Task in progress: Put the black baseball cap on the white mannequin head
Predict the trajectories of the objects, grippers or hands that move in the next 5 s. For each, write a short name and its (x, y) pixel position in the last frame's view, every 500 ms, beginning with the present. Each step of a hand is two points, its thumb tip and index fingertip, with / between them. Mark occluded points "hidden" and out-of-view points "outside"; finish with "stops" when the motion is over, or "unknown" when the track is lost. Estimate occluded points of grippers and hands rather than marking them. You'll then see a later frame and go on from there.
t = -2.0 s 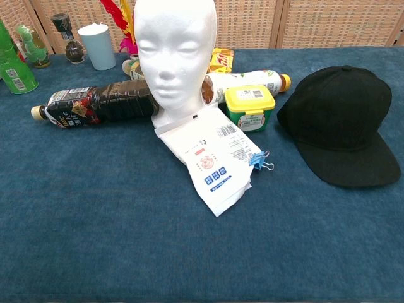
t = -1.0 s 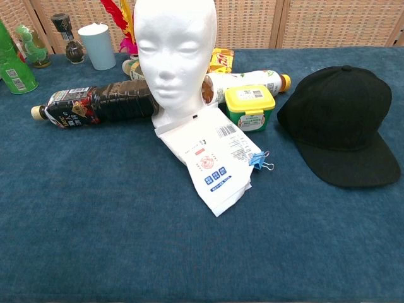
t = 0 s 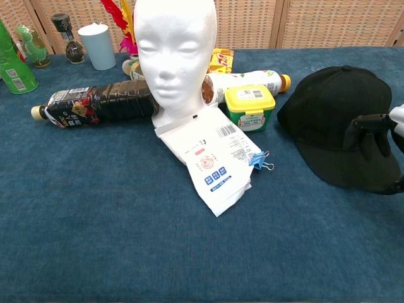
black baseball cap: (341, 124) (341, 124) (341, 124) (341, 122) (340, 122) (335, 112) (323, 86) (316, 74) (322, 69) (338, 66) (346, 51)
five-fingered robot hand: (369, 189)/(347, 148) (353, 188)/(336, 152) (353, 189)/(338, 157) (355, 187)/(340, 158) (358, 186)/(344, 157) (355, 171)/(342, 144) (351, 127)/(342, 107) (346, 105)/(338, 86) (351, 93)/(349, 78) (357, 70)/(359, 55) (372, 33)/(374, 21)

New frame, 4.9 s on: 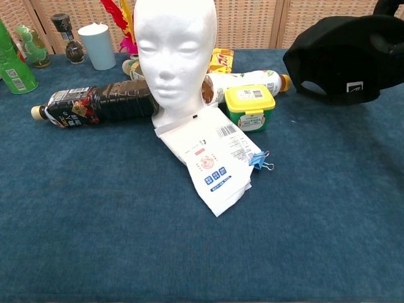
black baseball cap: (346, 57) (346, 15) (317, 2) (268, 0) (239, 0) (229, 0) (212, 0) (203, 0) (196, 0) (189, 0) (183, 0)
five-fingered robot hand: (372, 38)/(374, 24) (372, 2)/(373, 2) outside outside outside outside outside outside (198, 0)/(200, 0) (187, 0)/(188, 0) (178, 12)/(180, 0)

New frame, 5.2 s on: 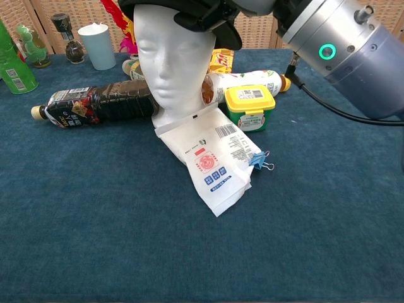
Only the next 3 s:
five-fingered robot hand: (175, 18)/(178, 0) (177, 25)/(179, 0) (195, 29)/(192, 0) (247, 40)/(238, 0) (332, 53)/(320, 14) (387, 63)/(372, 32) outside

